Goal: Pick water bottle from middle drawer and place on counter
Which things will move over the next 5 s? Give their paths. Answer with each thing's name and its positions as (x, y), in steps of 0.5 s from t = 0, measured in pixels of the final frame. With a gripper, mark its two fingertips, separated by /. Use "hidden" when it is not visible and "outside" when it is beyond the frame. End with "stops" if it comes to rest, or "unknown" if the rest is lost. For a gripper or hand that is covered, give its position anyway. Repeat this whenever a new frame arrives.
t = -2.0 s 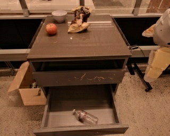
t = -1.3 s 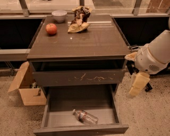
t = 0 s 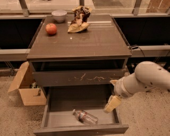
clear plastic water bottle: (86, 117) (86, 117) (86, 117) (86, 117) (86, 117) (86, 117) (86, 117) (87, 113) (90, 109) (94, 103) (94, 103)
robot gripper with yellow fingers: (110, 81)/(106, 111) (105, 86)/(101, 113) (99, 91)/(95, 114) (94, 94)/(89, 116) (90, 96)/(84, 119) (87, 99)/(80, 121) (85, 104)/(80, 121) (84, 104)/(80, 116) (86, 101)/(84, 110) (90, 95)/(88, 105) (90, 95)/(88, 105)

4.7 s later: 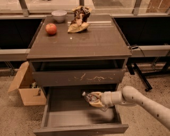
clear plastic water bottle: (95, 101) (94, 102) (93, 100) (91, 98) (90, 96) (93, 82) (95, 60) (95, 48) (99, 42) (104, 33) (106, 27)
robot gripper with yellow fingers: (91, 93)/(90, 103) (89, 94)/(88, 105) (88, 92)/(87, 104) (86, 90)/(86, 103) (83, 87)/(85, 101) (85, 72)/(87, 89) (86, 48)/(90, 67) (87, 36)/(91, 57) (92, 31)/(95, 50) (97, 23)/(99, 40) (100, 17)/(99, 31)

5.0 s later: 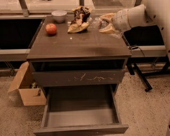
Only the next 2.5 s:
clear plastic water bottle: (106, 27) (104, 30) (103, 32) (102, 35) (102, 38) (103, 40)
robot gripper with yellow fingers: (100, 17)/(99, 31) (99, 20)/(97, 33) (97, 23)/(95, 34) (97, 25)/(94, 37) (99, 24)/(95, 42) (100, 24)/(95, 45)

